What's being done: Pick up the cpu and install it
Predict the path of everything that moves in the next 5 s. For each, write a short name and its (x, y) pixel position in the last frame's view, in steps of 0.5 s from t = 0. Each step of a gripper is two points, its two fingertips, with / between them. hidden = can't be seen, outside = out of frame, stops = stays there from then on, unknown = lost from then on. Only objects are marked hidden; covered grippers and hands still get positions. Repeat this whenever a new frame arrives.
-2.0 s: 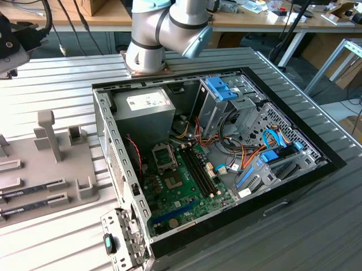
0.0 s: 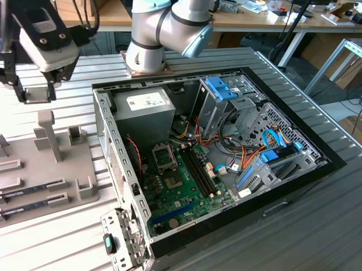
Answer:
square silver CPU chip: (37, 95) (64, 96) (81, 97) (97, 99) (113, 100) (126, 103) (140, 106) (152, 112) (161, 120) (172, 127) (181, 132)
gripper: (54, 96)/(27, 97) (79, 97)/(55, 98) (94, 98)/(72, 99) (111, 100)/(90, 101) (124, 100)/(104, 102) (135, 101)/(116, 102) (147, 103)/(129, 104) (162, 113)/(144, 115) (171, 123)/(154, 125) (180, 129)/(163, 131) (190, 134)/(173, 136)

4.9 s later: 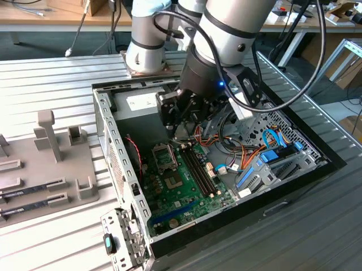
square silver CPU chip: (181, 132) (183, 133) (186, 134) (188, 135) (191, 137) (191, 139) (189, 142) (188, 145) (187, 147) (186, 151) (185, 157)
gripper: (189, 133)/(172, 135) (190, 137)/(174, 139) (190, 138)/(173, 141) (197, 137)/(181, 140) (198, 136)/(182, 140) (198, 136)/(182, 140) (196, 139)/(180, 143) (194, 143)/(178, 146) (193, 146)/(177, 149) (192, 150)/(176, 154) (191, 156)/(176, 160)

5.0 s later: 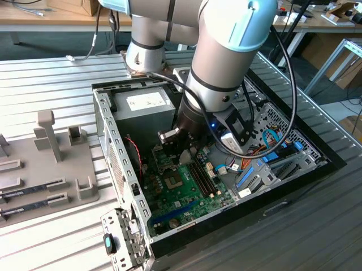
square silver CPU chip: (185, 157) (183, 161) (181, 165) (180, 170) (179, 172) (179, 174) (178, 176) (177, 178) (176, 179) stops
gripper: (191, 156)/(176, 160) (189, 160)/(173, 164) (187, 163)/(172, 167) (186, 168)/(171, 173) (185, 172)/(170, 176) (186, 174)/(171, 178) (185, 174)/(171, 179) (183, 177)/(169, 181) stops

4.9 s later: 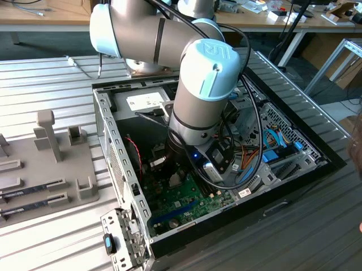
gripper: (181, 178)/(166, 183) (181, 178)/(167, 183) (182, 178)/(167, 183) (184, 177)/(165, 183) (184, 177)/(165, 183) (184, 177)/(165, 183) (185, 176)/(165, 183) (186, 176)/(167, 182) stops

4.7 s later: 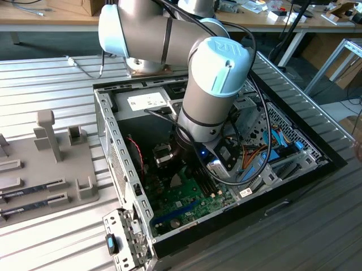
gripper: (189, 176)/(170, 182) (188, 176)/(169, 182) (187, 176)/(168, 182) (188, 174)/(168, 180) (186, 175)/(170, 180) (181, 177)/(167, 181) stops

